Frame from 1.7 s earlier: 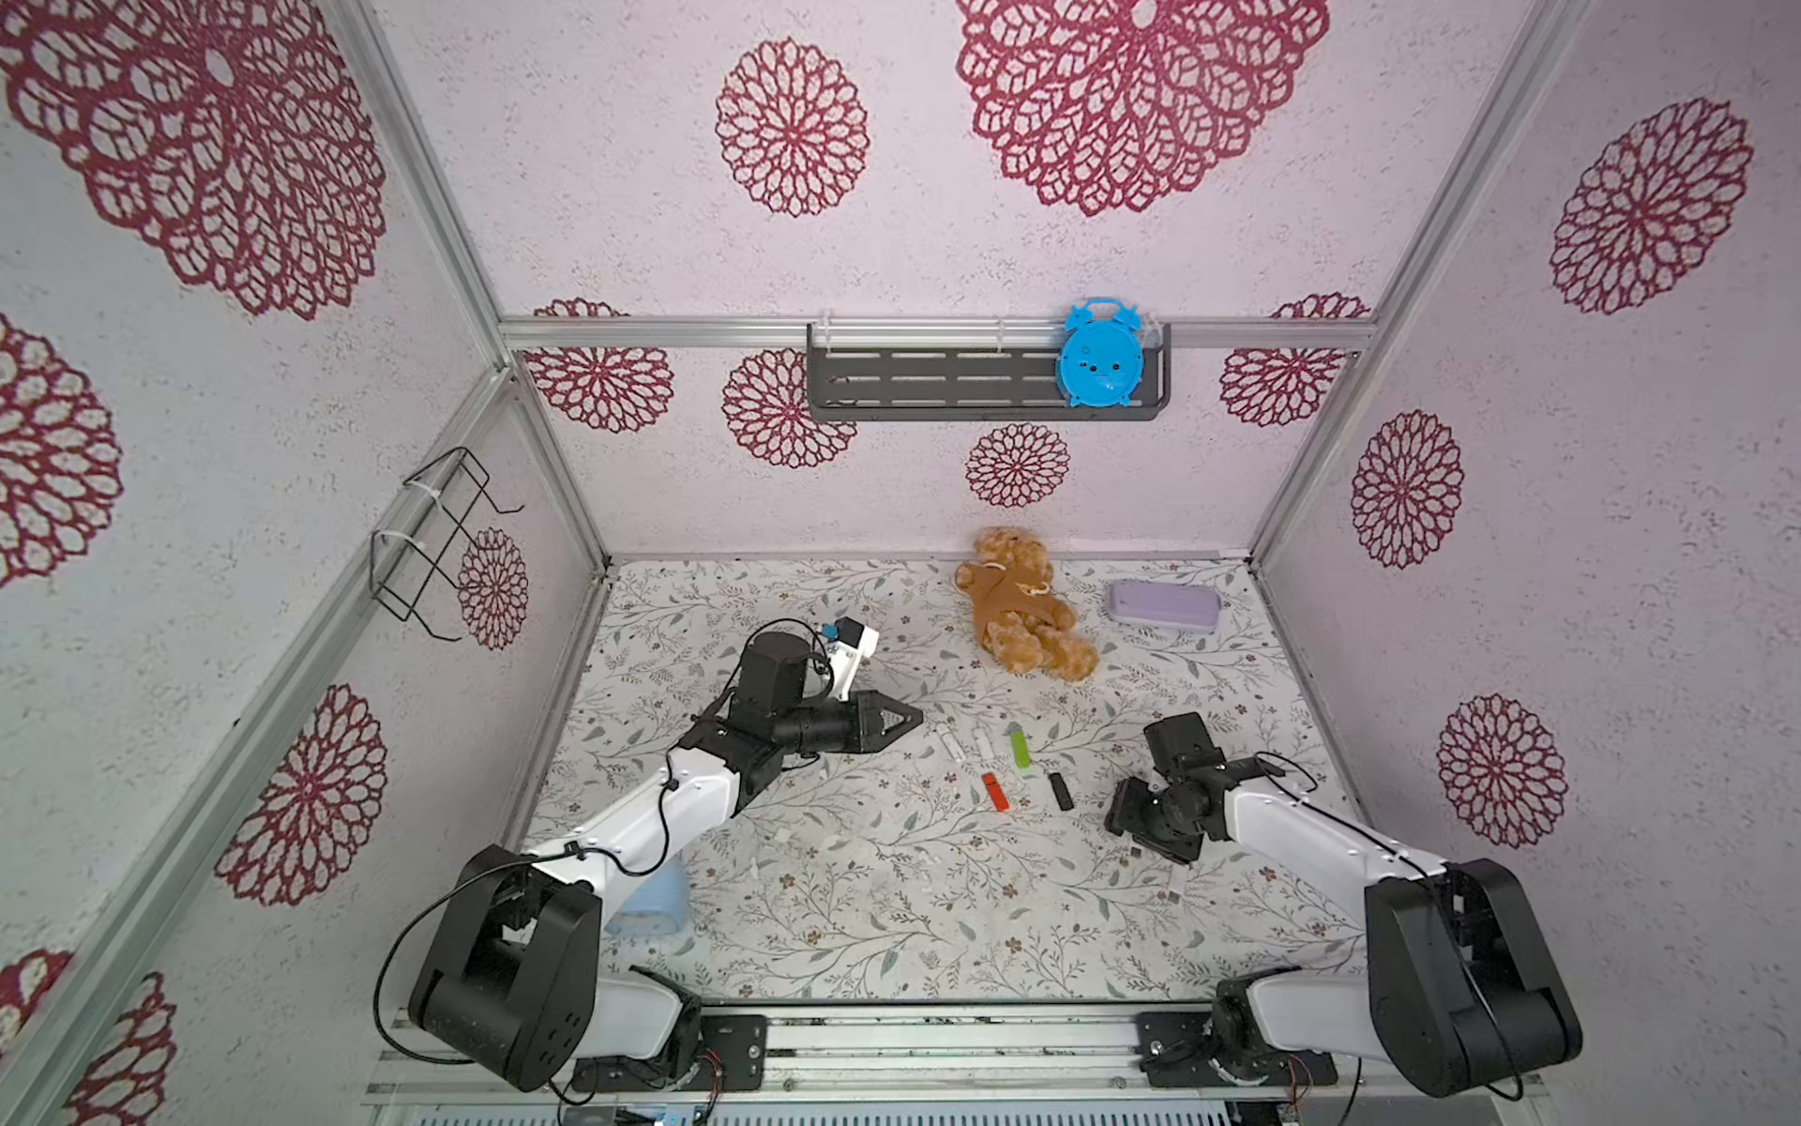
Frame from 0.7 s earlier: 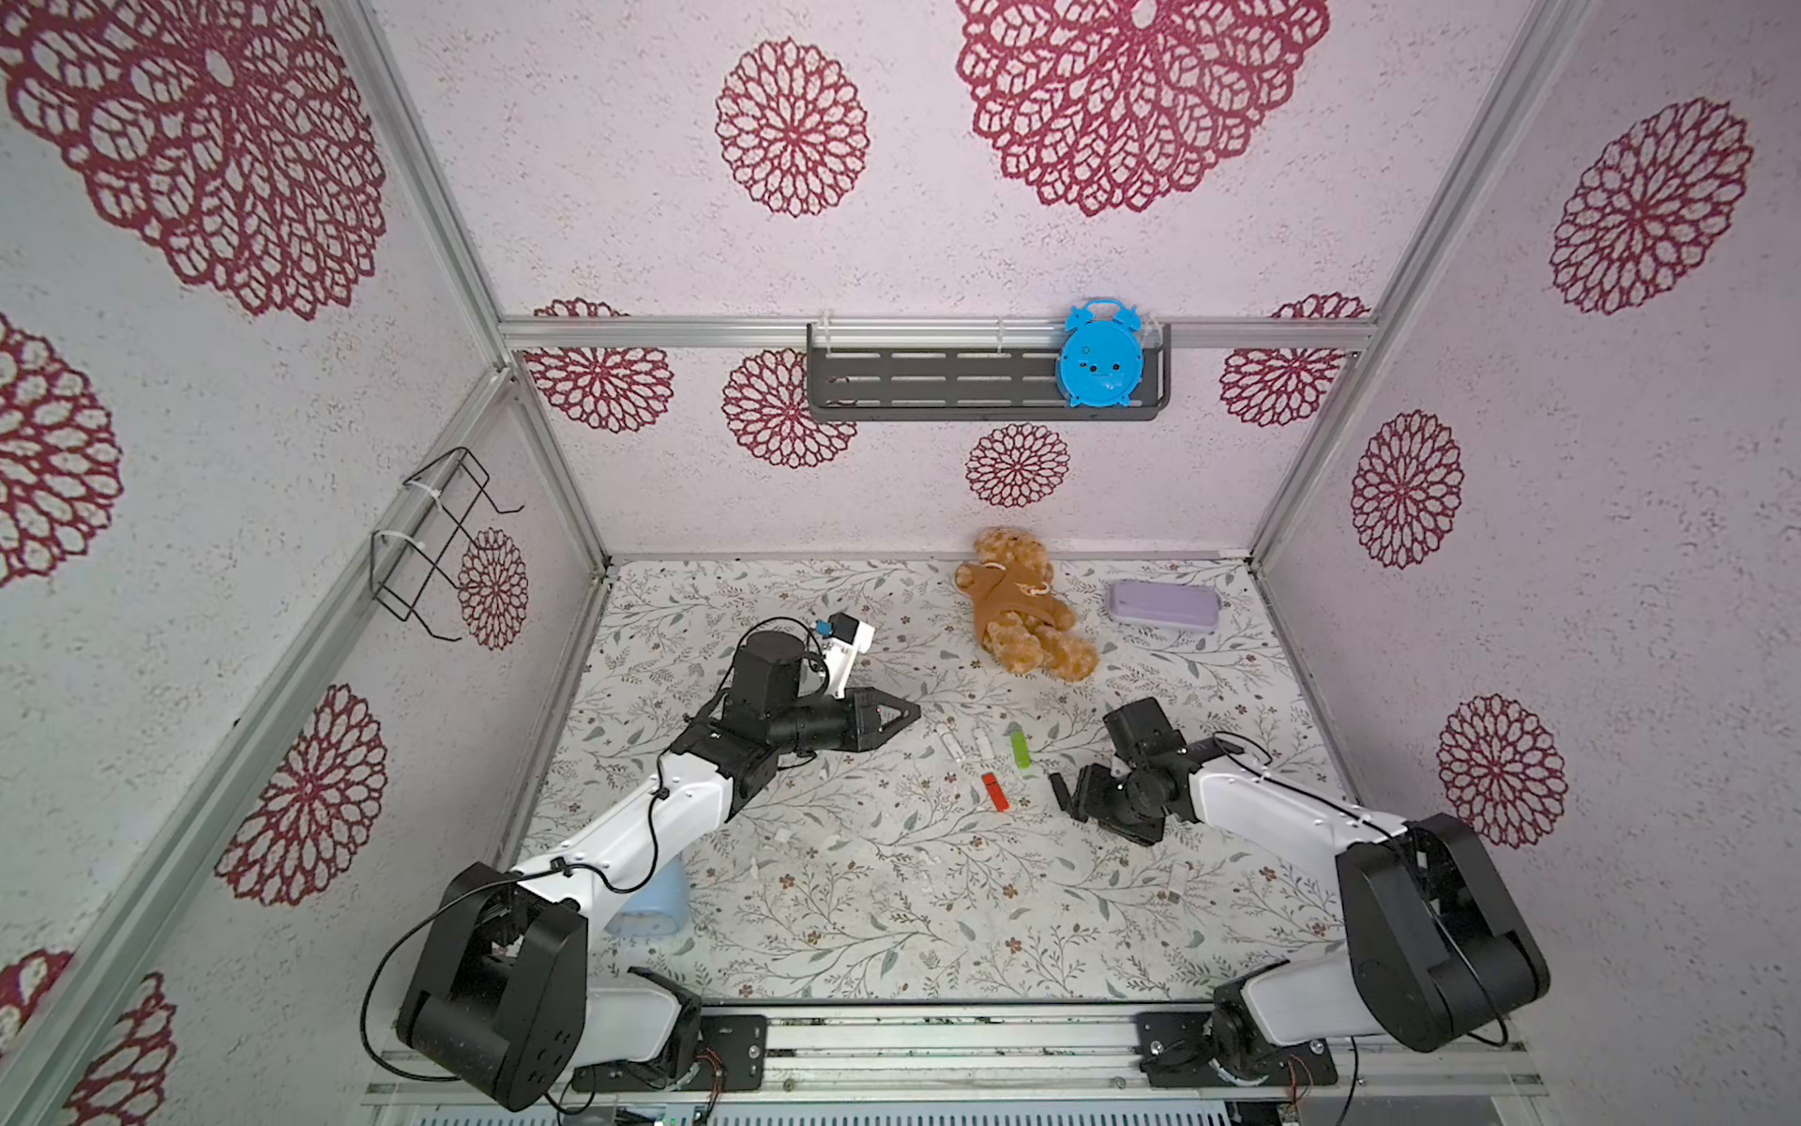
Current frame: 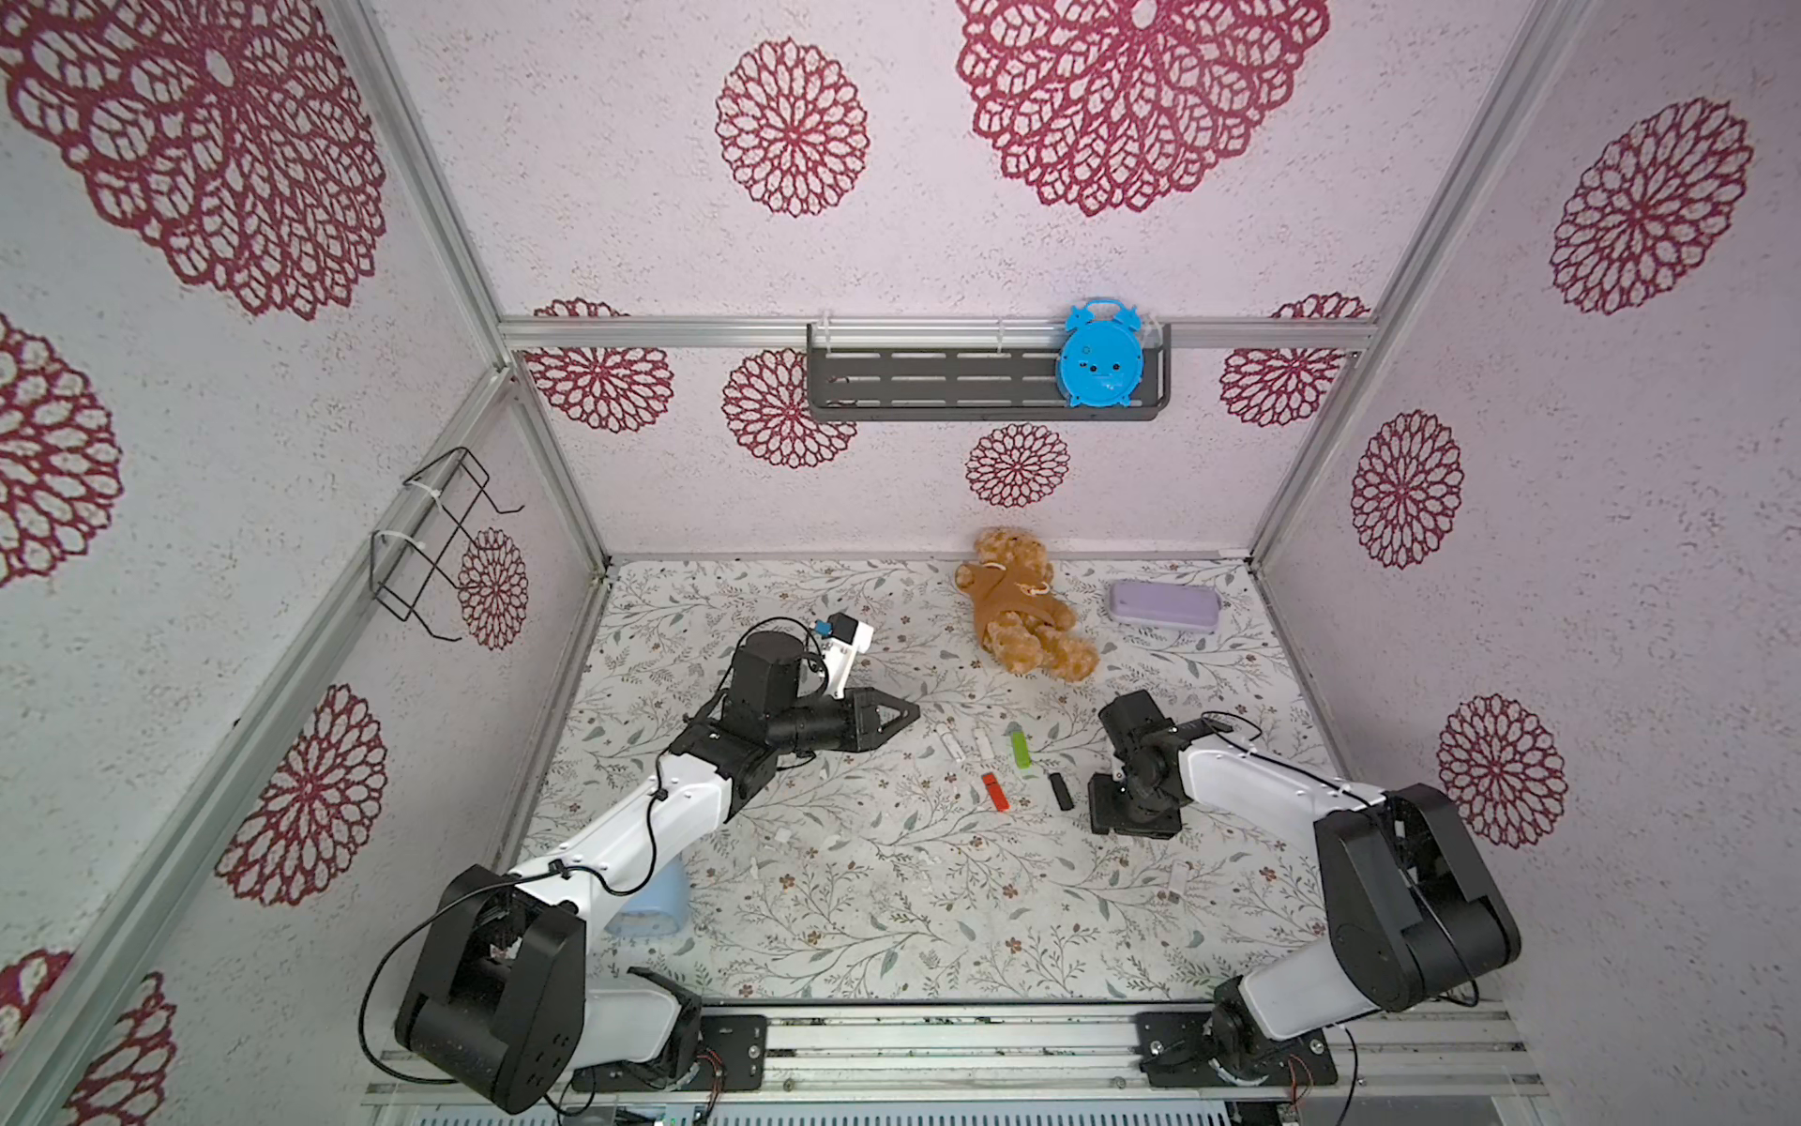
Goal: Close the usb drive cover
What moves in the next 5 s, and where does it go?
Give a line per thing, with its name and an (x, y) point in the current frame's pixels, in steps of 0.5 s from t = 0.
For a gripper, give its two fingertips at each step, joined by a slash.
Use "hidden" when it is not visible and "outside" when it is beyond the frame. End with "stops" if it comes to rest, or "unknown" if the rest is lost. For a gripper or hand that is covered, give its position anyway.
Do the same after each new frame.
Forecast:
robot's left gripper: (914, 713)/(919, 713) (914, 715)/(919, 714) (914, 715)/(919, 715) (914, 715)/(919, 715) (915, 716)/(919, 716) (924, 716)/(929, 716) (944, 729)/(948, 729) stops
robot's right gripper: (1093, 825)/(1132, 829) (1105, 840)/(1134, 841) (1105, 840)/(1129, 844) (1108, 840)/(1129, 846) (1110, 833)/(1126, 836) (1060, 765)/(1073, 761) (984, 777)/(993, 765) (972, 766)/(981, 753) stops

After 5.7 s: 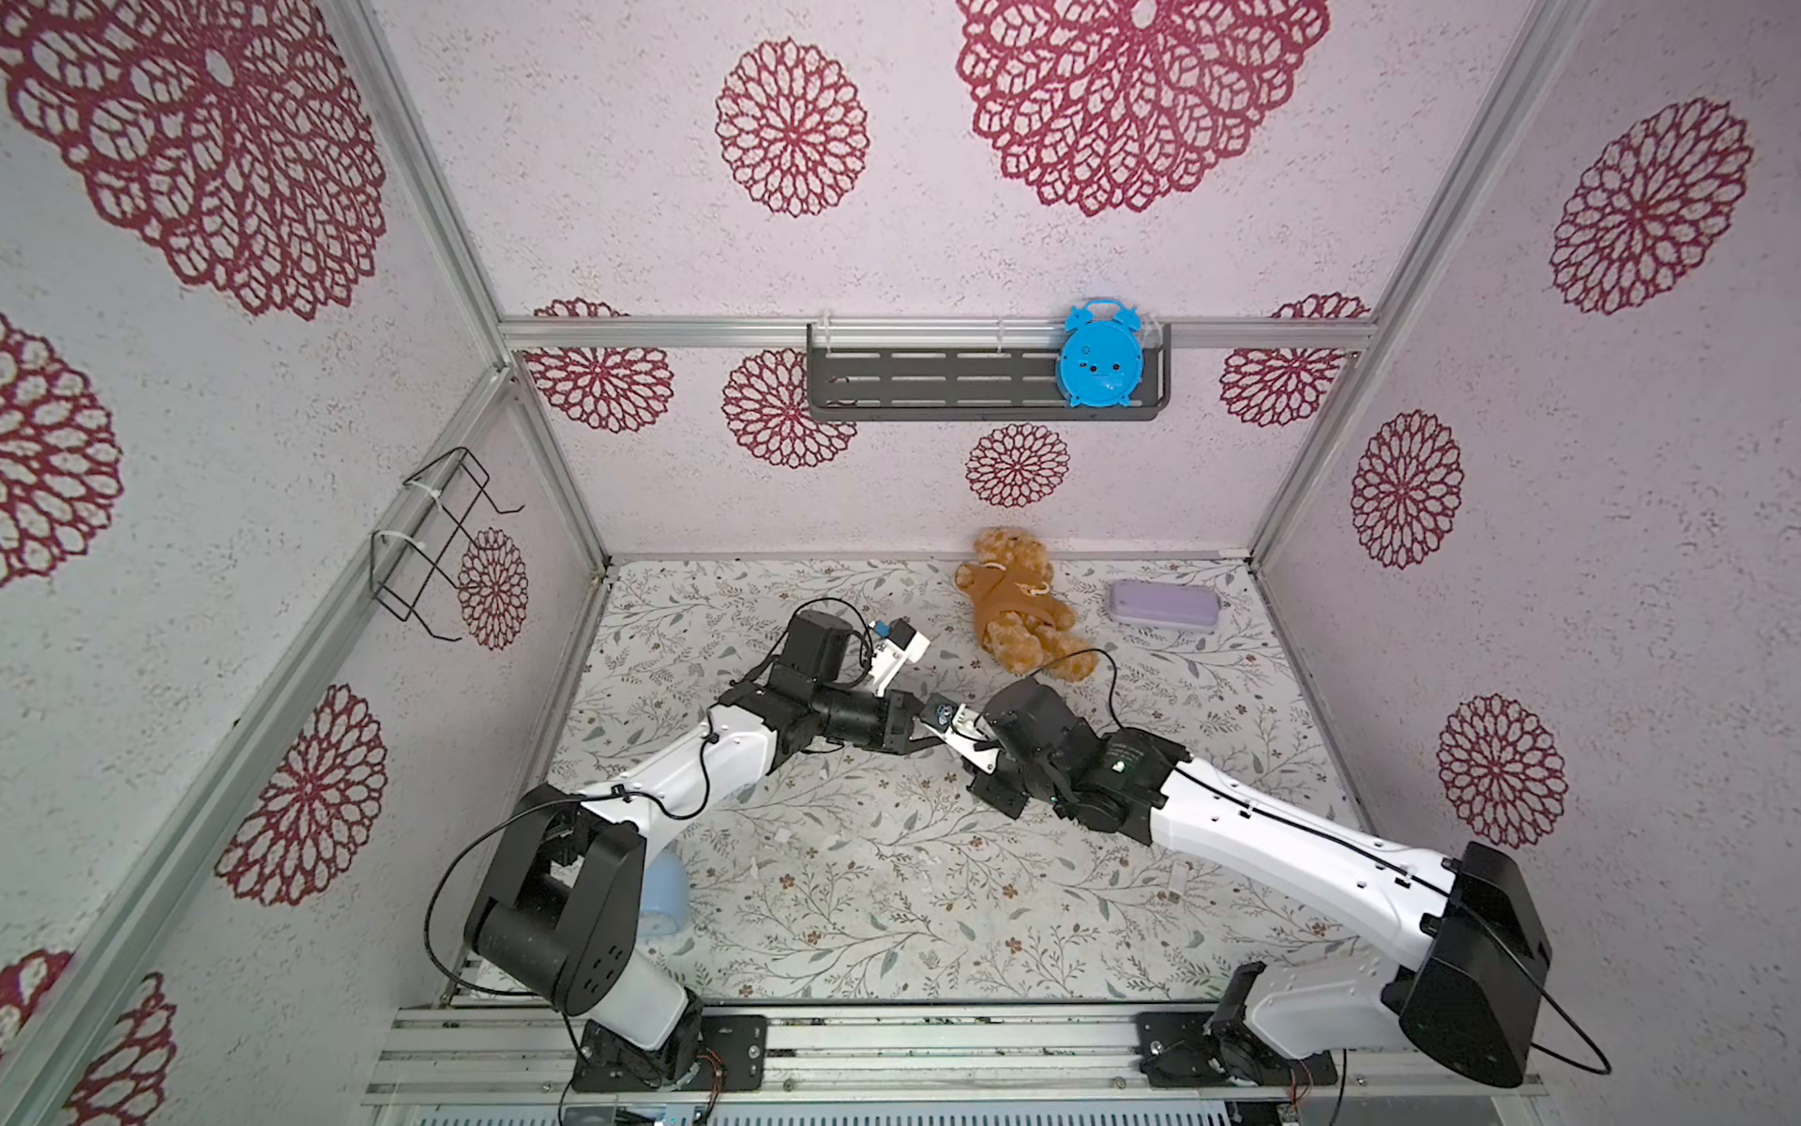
robot's left gripper: (953, 737)/(956, 737) (952, 738)/(955, 738) (901, 702)/(925, 701) (790, 691)/(837, 686) (766, 706)/(815, 695) (719, 720)/(778, 694) (652, 757)/(707, 710) (638, 762)/(694, 712) (642, 761)/(699, 711) (672, 755)/(723, 710) (751, 750)/(796, 715)
robot's right gripper: (965, 758)/(973, 744) (960, 756)/(968, 742) (980, 774)/(989, 761) (960, 815)/(970, 807) (943, 811)/(959, 799) (901, 797)/(926, 771) (798, 830)/(813, 794) (775, 844)/(787, 810) (776, 841)/(783, 822) (858, 859)/(862, 846) (941, 894)/(948, 874)

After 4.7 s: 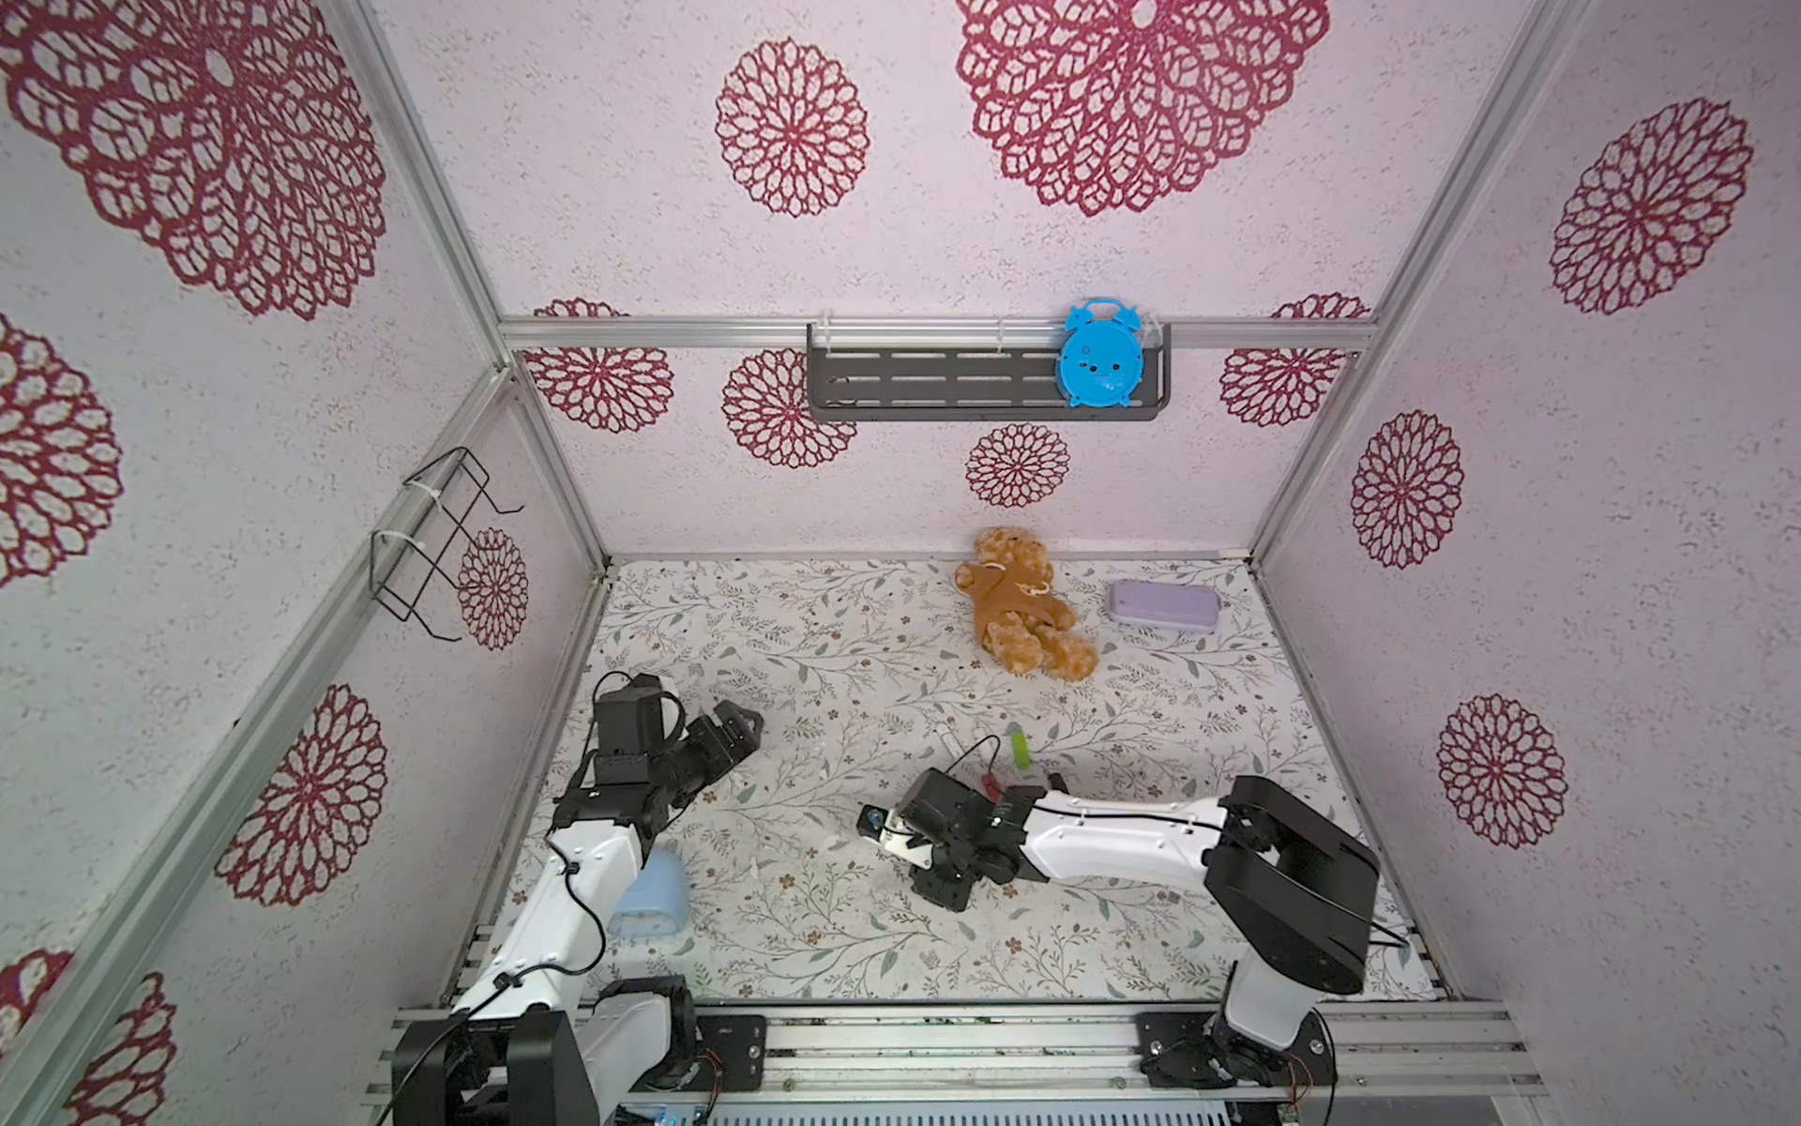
robot's left gripper: (714, 758)/(761, 719) (756, 749)/(801, 715) (757, 747)/(802, 713) (758, 746)/(803, 712) (758, 747)/(804, 714) (759, 748)/(804, 715) (762, 749)/(806, 716) (822, 754)/(856, 734) (915, 774)/(932, 768) (933, 784)/(945, 779) (940, 784)/(946, 782)
robot's right gripper: (919, 879)/(924, 865) (948, 899)/(958, 874) (962, 909)/(973, 878) (946, 892)/(961, 863) (950, 902)/(964, 874) (946, 899)/(958, 877) (947, 898)/(956, 882) (950, 855)/(958, 839) (949, 806)/(957, 789) (942, 796)/(951, 779) (938, 790)/(947, 773)

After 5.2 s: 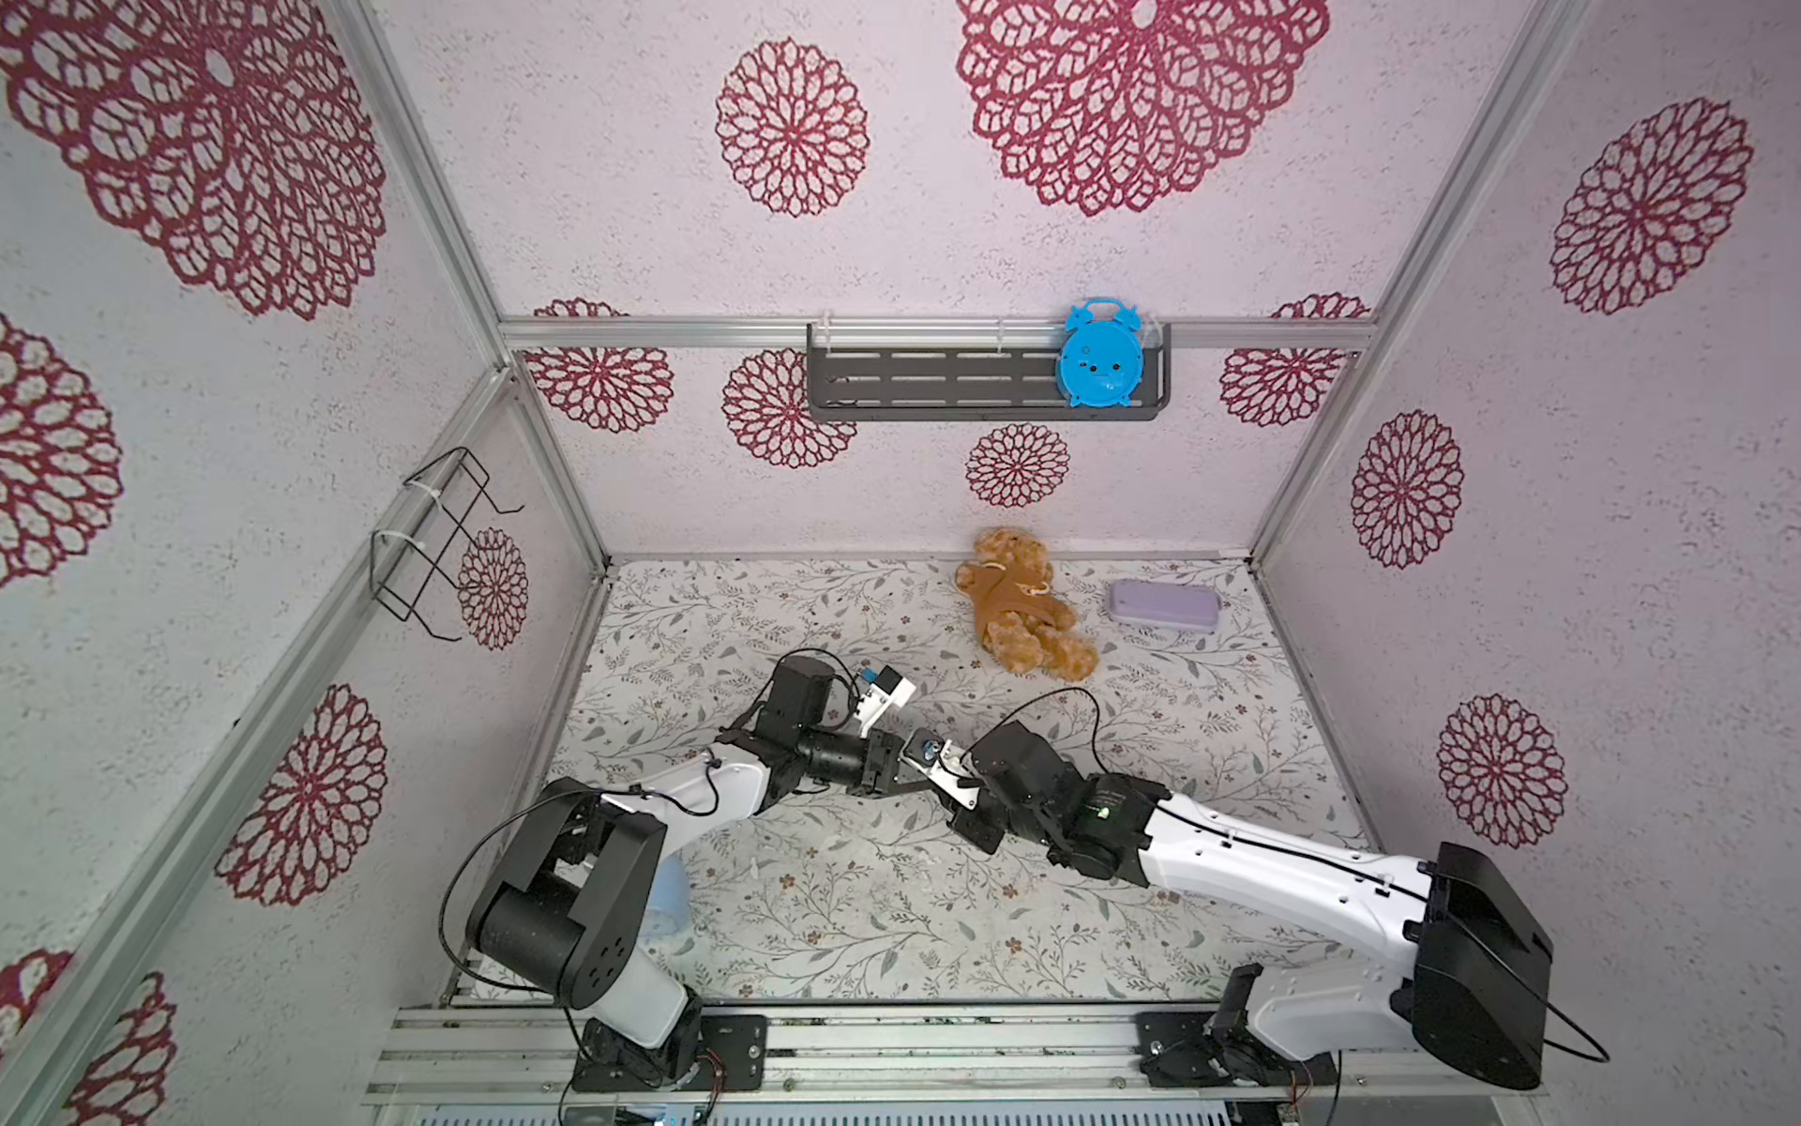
robot's left gripper: (941, 783)/(945, 781) (941, 782)/(943, 781) (922, 746)/(925, 745) (899, 724)/(904, 723) (885, 728)/(890, 727) stops
robot's right gripper: (938, 789)/(947, 773) (937, 790)/(948, 772) (1005, 764)/(1033, 742) (1154, 819)/(1192, 833) (1163, 869)/(1198, 892) (1129, 854)/(1159, 875) (1104, 813)/(1135, 831) (1094, 849)/(1124, 867) (1071, 797)/(1104, 808) (1078, 813)/(1113, 820) (1094, 856)/(1122, 858)

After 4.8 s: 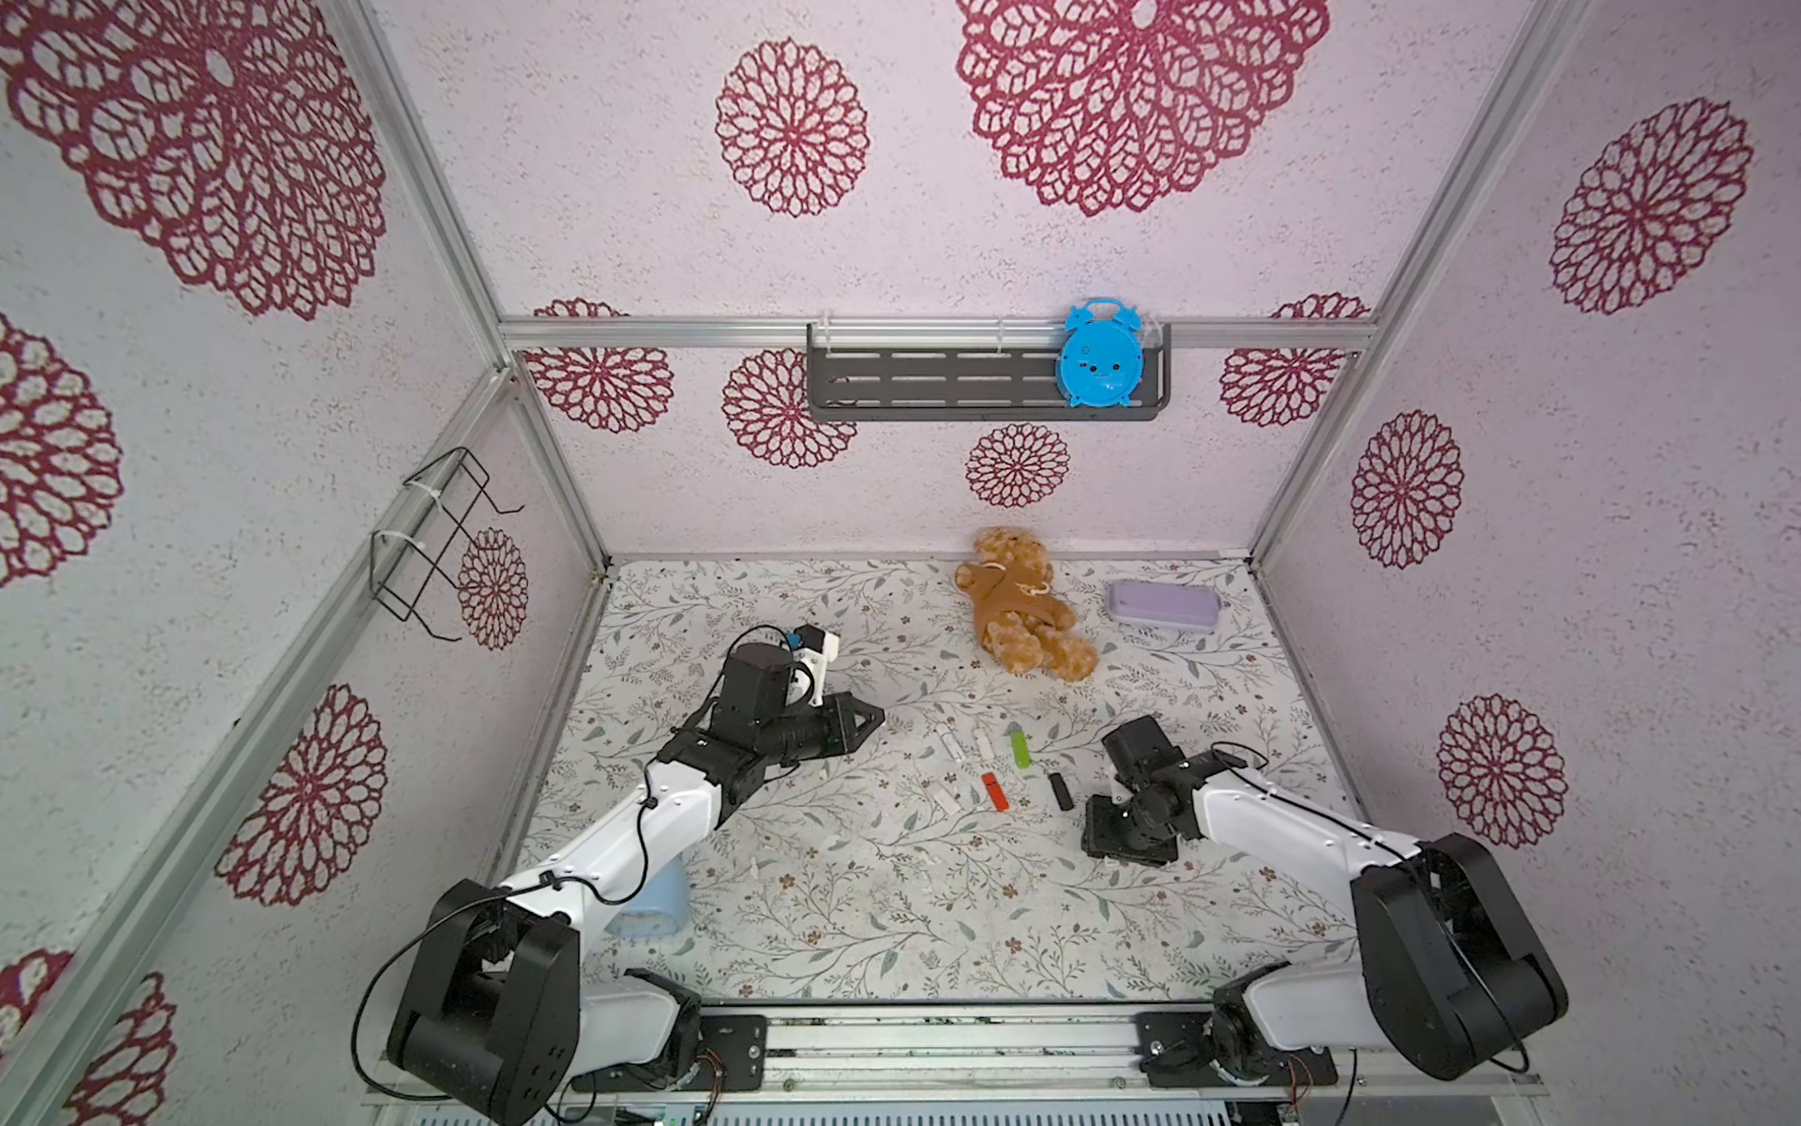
robot's left gripper: (876, 716)/(882, 715) (878, 717)/(883, 716) (880, 718)/(885, 716) (889, 714)/(894, 713) (898, 714)/(902, 714) (923, 724)/(927, 723) (935, 737)/(939, 737) stops
robot's right gripper: (1084, 846)/(1118, 852) (1100, 854)/(1123, 855) (1101, 853)/(1117, 853) (1075, 783)/(1090, 780) (1019, 778)/(1031, 769) (986, 783)/(994, 769) (959, 767)/(966, 752) stops

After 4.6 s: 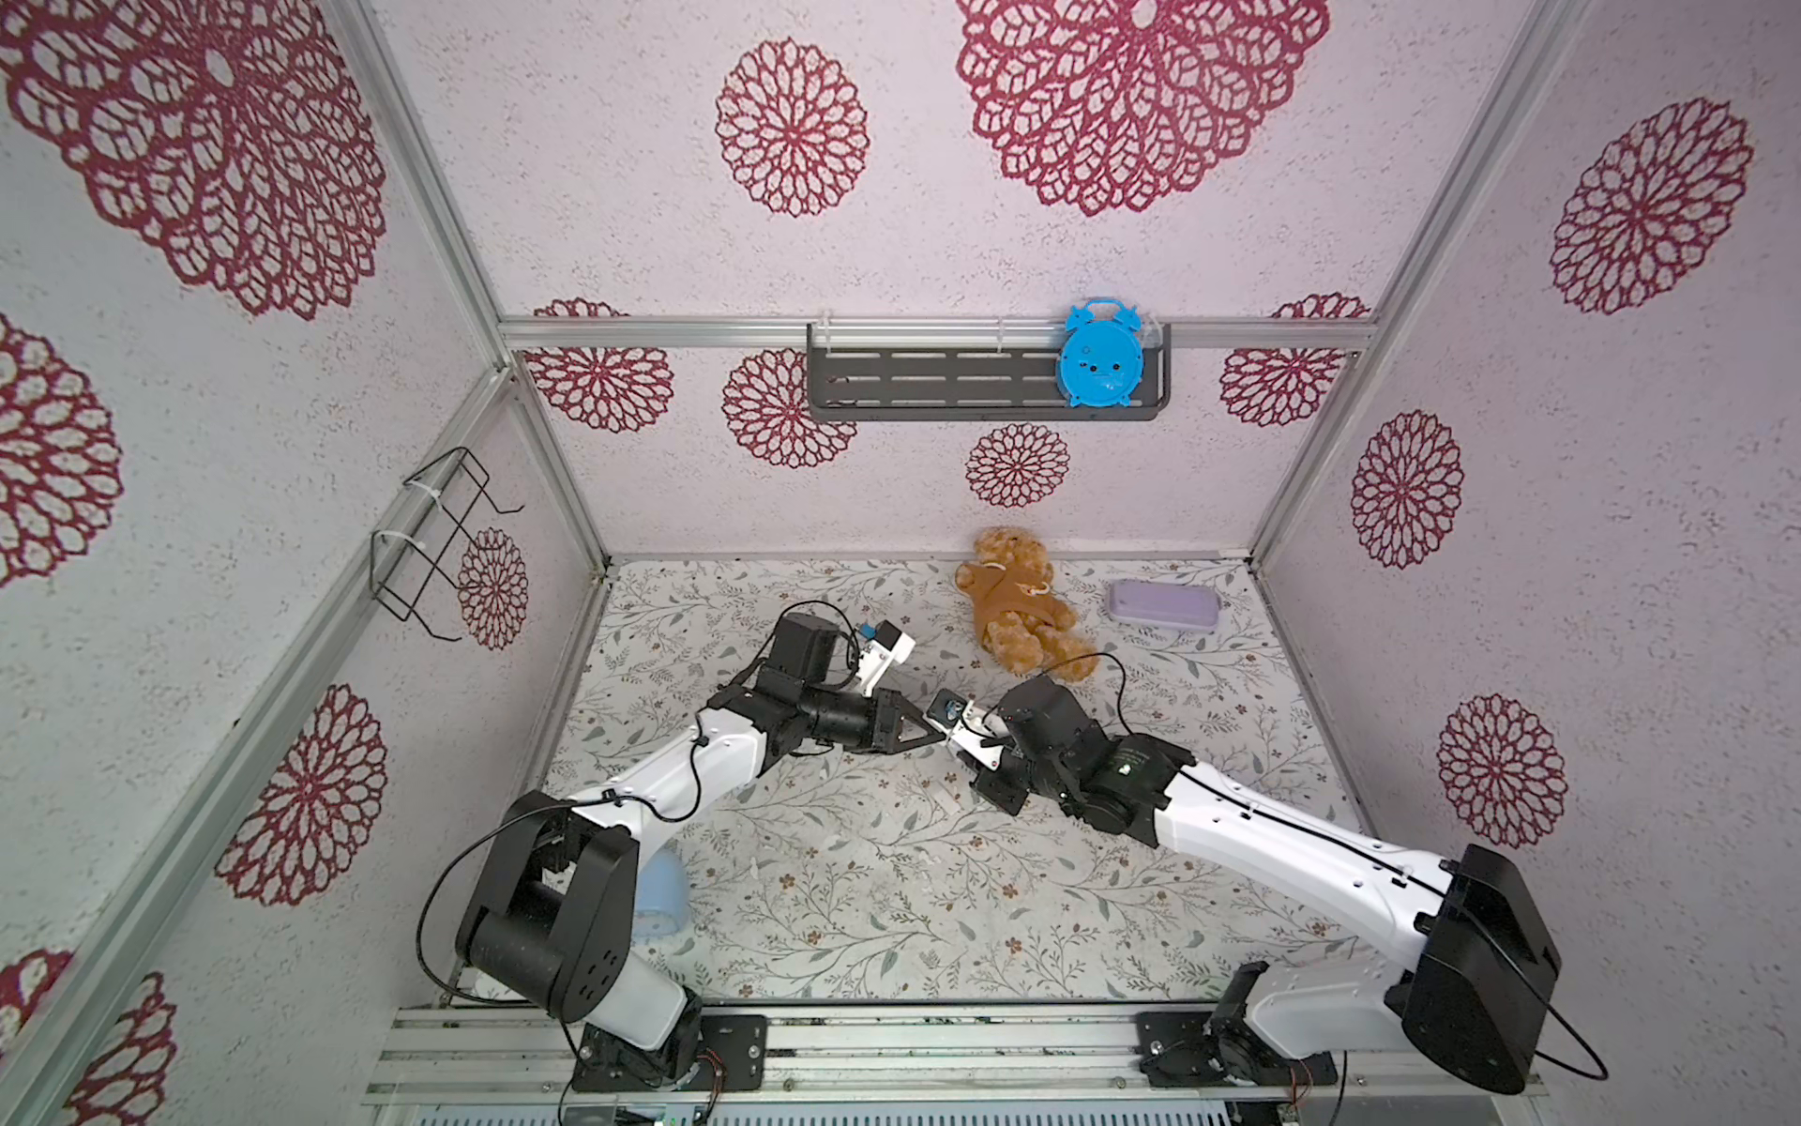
robot's left gripper: (941, 736)/(945, 736) (943, 734)/(946, 734) (943, 729)/(948, 728) (937, 725)/(942, 724) (877, 714)/(881, 713) (803, 698)/(808, 696) stops
robot's right gripper: (960, 756)/(967, 743) (962, 753)/(968, 741) (963, 749)/(969, 736) (946, 749)/(950, 741) (960, 753)/(979, 732) (880, 738)/(907, 723) (868, 751)/(892, 739) (891, 782)/(914, 768) (886, 781)/(917, 769) (891, 799)/(923, 788) (880, 787)/(914, 776)

